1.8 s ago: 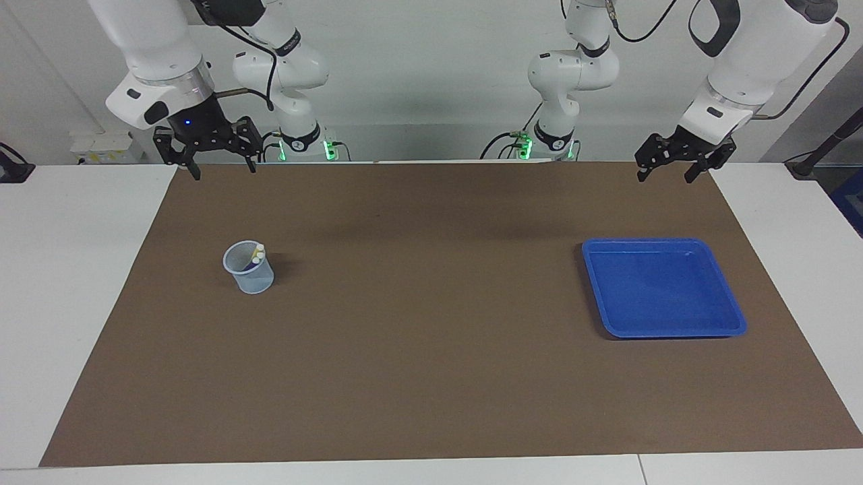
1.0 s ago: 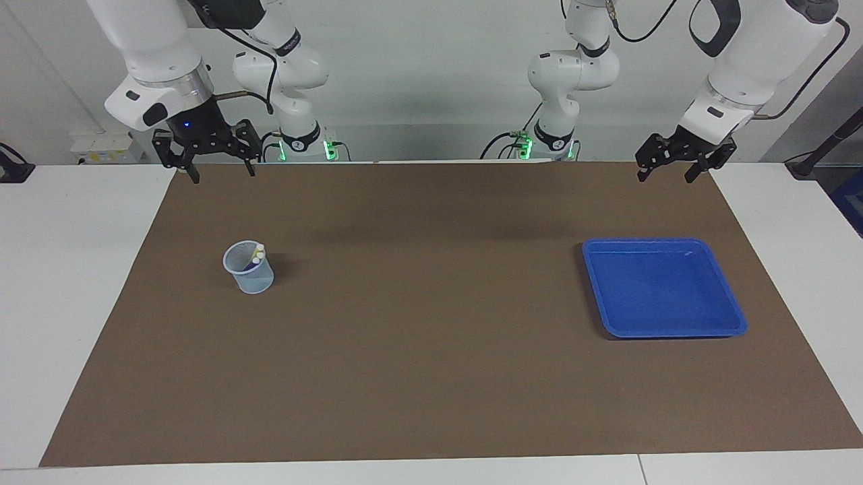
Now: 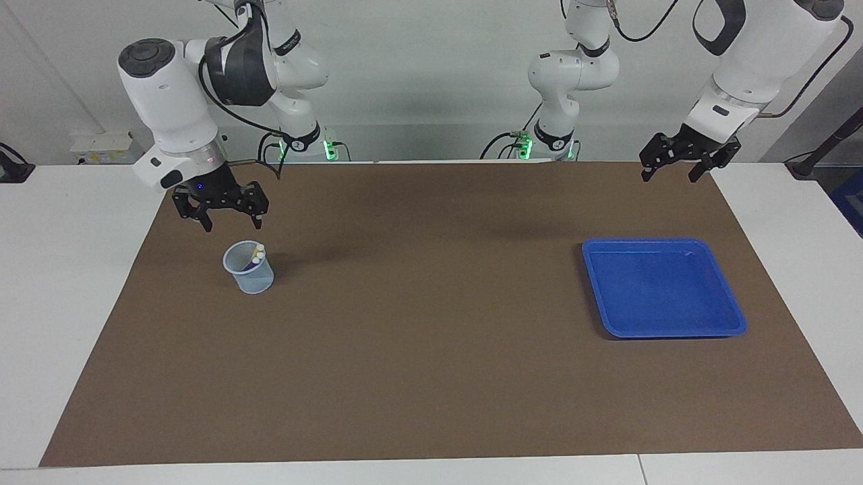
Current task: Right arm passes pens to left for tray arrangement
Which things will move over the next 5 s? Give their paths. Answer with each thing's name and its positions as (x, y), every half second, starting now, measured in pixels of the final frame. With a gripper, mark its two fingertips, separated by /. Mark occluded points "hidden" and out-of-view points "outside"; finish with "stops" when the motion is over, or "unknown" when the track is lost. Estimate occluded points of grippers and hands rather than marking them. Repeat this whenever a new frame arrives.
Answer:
yellow pen: (254, 267) (254, 267) (254, 267) (254, 267) (254, 263) (249, 250) (248, 227) (309, 221) (387, 214) (453, 210) (477, 213)
robot's left gripper: (647, 178)/(691, 178) (650, 181)/(694, 181) (649, 185)/(693, 184) (655, 192)/(697, 189) (652, 195)/(695, 192) (646, 193)/(689, 191) (608, 196)/(634, 188) (551, 202)/(569, 195) (527, 205)/(532, 196) (496, 204)/(488, 193) (480, 197)/(469, 186)
robot's right gripper: (212, 229)/(258, 226) (236, 245)/(276, 245) (248, 247)/(277, 247) (248, 249)/(267, 249) (251, 248)/(260, 248) (235, 231)/(244, 230) (227, 209)/(237, 208) (284, 205)/(294, 203) (374, 197)/(382, 195) (442, 189)/(449, 188) (463, 196)/(470, 195)

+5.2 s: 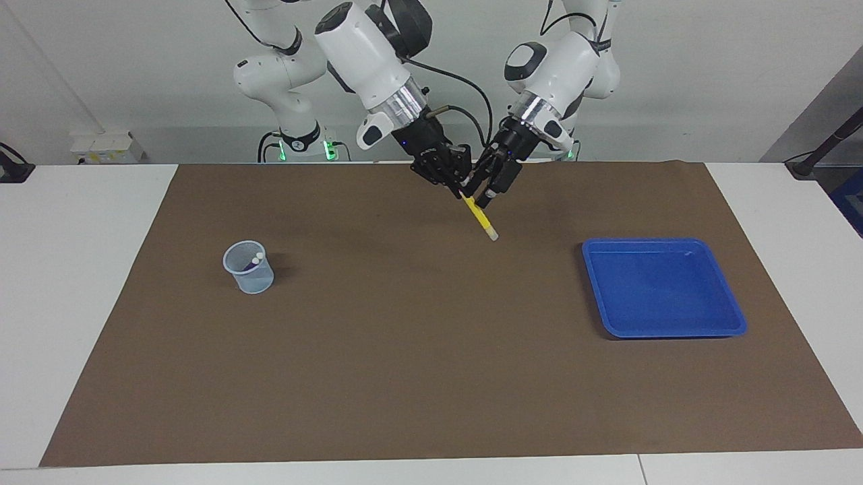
yellow pen: (479, 214) (479, 214) (477, 211) (476, 215) (469, 213) (497, 214) (560, 208) (610, 212) (625, 232) (621, 261) (615, 277)
robot's left gripper: (480, 206)/(468, 194) (477, 215)/(467, 205) (476, 216)/(472, 213) (470, 216)/(467, 214) (463, 215)/(461, 212) (487, 219)/(488, 217) (560, 207)/(565, 205) (608, 207)/(615, 206) (620, 230)/(627, 230) (618, 259)/(624, 259) (609, 275)/(615, 274)
robot's right gripper: (463, 196)/(470, 195) (462, 197)/(469, 196) (460, 199)/(467, 198) (456, 200)/(467, 199) (416, 208)/(449, 205) (327, 230)/(368, 227) (250, 242)/(295, 236) (236, 251)/(270, 247) (246, 257)/(270, 257) (252, 260)/(265, 260) (252, 257)/(261, 257)

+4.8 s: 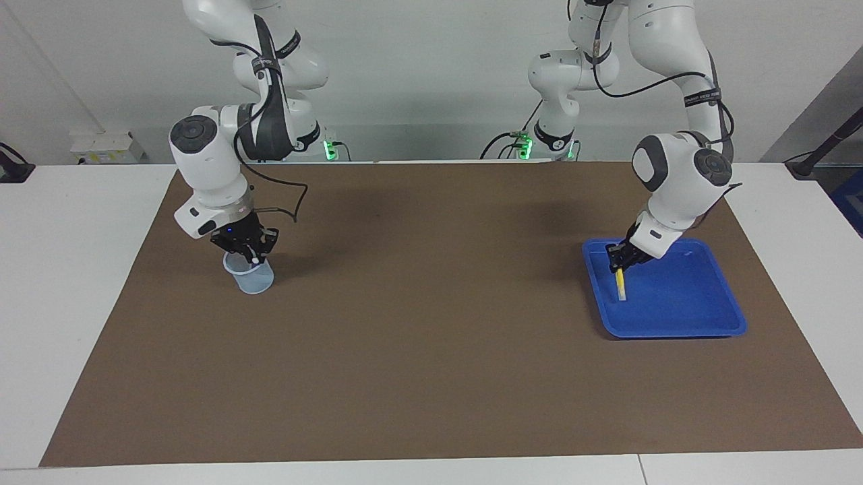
purple pen: (251, 269) (247, 263) (238, 241) (254, 214) (319, 212) (387, 211) (451, 209) (481, 222) (491, 230) stops
robot's left gripper: (614, 271)/(620, 271) (605, 278)/(611, 277) (600, 278)/(614, 277) (599, 277)/(630, 275) (602, 270)/(636, 268) (592, 258)/(624, 250) (580, 248)/(594, 231) (576, 258)/(565, 229) (530, 255)/(519, 225) (511, 253)/(496, 223) (497, 252)/(489, 238)
robot's right gripper: (252, 261)/(262, 261) (248, 253)/(256, 253) (231, 232)/(240, 231) (248, 204)/(258, 203) (307, 198)/(317, 196) (373, 195)/(383, 193) (437, 194)/(446, 192) (463, 206)/(471, 203) (471, 211)/(479, 208) stops

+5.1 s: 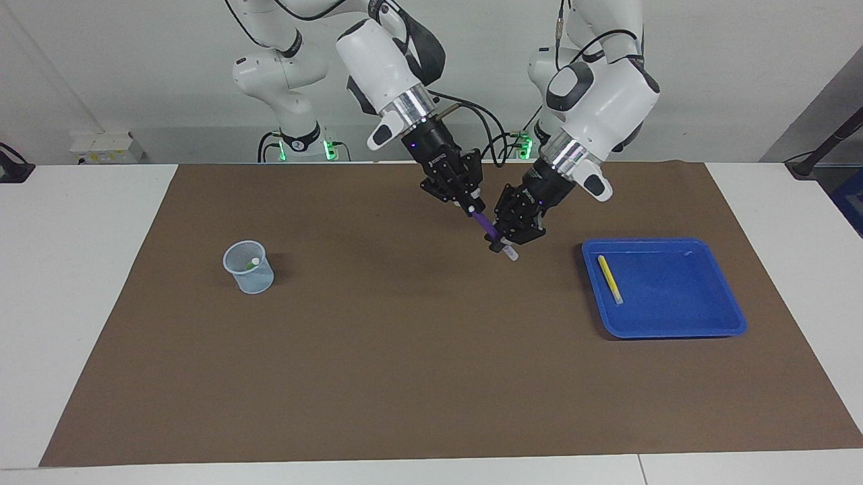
purple pen: (494, 233) (496, 227) (498, 222) (507, 216) (561, 210) (613, 209) (643, 224) (647, 245) (646, 263) (647, 273) (643, 276)
robot's left gripper: (495, 251)/(490, 240) (492, 244)/(489, 238) (490, 238)/(487, 232) (507, 229)/(507, 224) (541, 220)/(545, 217) (614, 216)/(620, 215) (639, 232)/(646, 231) (641, 257)/(648, 256) (642, 278)/(648, 277) (643, 282)/(649, 281) (635, 284)/(662, 280)
robot's right gripper: (475, 215)/(482, 211) (472, 217)/(479, 213) (444, 222)/(471, 213) (372, 215)/(410, 211) (275, 235)/(318, 229) (247, 254)/(288, 244) (251, 266)/(268, 261) (256, 266)/(269, 262) (249, 265)/(262, 261) stops

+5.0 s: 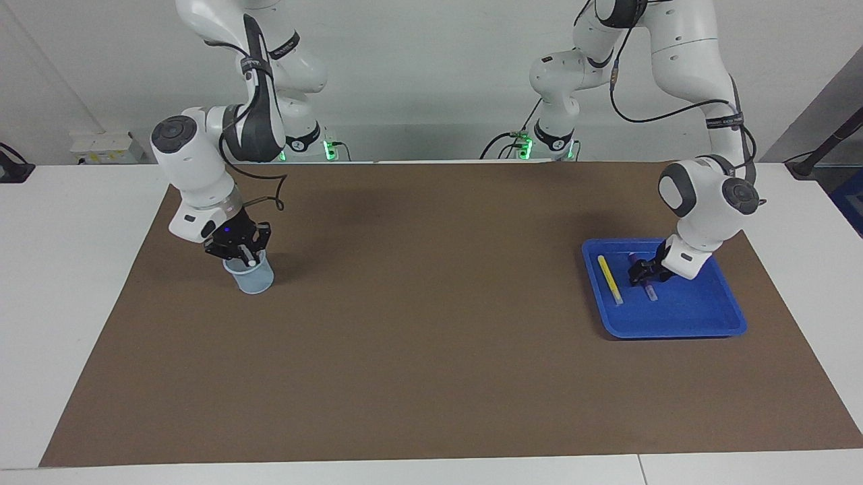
green pen: (249, 271) (243, 253) (239, 236) (291, 233) (373, 228) (447, 217) (476, 216) stops
robot's left gripper: (635, 284)/(662, 280) (639, 282)/(672, 277) (636, 268)/(666, 262) (611, 248)/(633, 235) (603, 245)/(600, 220) (560, 250)/(547, 217) (527, 247)/(513, 214) (525, 252)/(504, 219) (499, 244)/(483, 216) (483, 233)/(480, 227) (483, 233)/(480, 226)
robot's right gripper: (249, 264)/(257, 262) (237, 249)/(246, 247) (222, 228)/(232, 225) (273, 223)/(283, 220) (367, 215)/(376, 212) (428, 208)/(436, 206) (462, 206)/(469, 204) stops

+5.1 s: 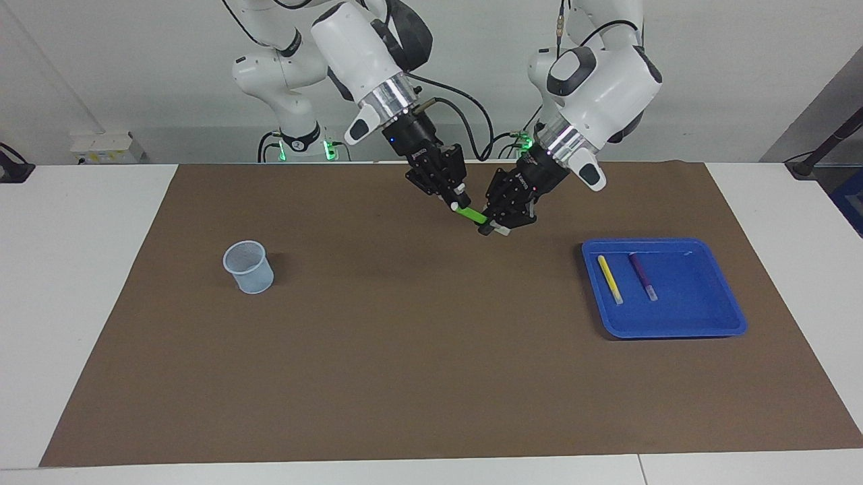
green pen: (480, 220) (501, 218) (555, 213) (628, 206) (666, 225) (676, 251) (676, 260) (676, 269) (677, 275) (689, 275) (702, 275)
robot's left gripper: (483, 232)/(480, 226) (498, 236)/(495, 229) (554, 222)/(557, 218) (627, 215)/(634, 213) (665, 235)/(672, 234) (672, 261)/(679, 261) (667, 280)/(673, 279) (668, 281)/(679, 280) (661, 283)/(695, 279) (670, 281)/(704, 277) (694, 268)/(732, 263)
robot's right gripper: (459, 209)/(467, 206) (418, 217)/(449, 208) (358, 227)/(397, 219) (292, 218)/(336, 216) (257, 212)/(301, 212) (258, 213)/(302, 212) (233, 210)/(280, 208) (242, 217)/(288, 214) (236, 217)/(282, 215) stops

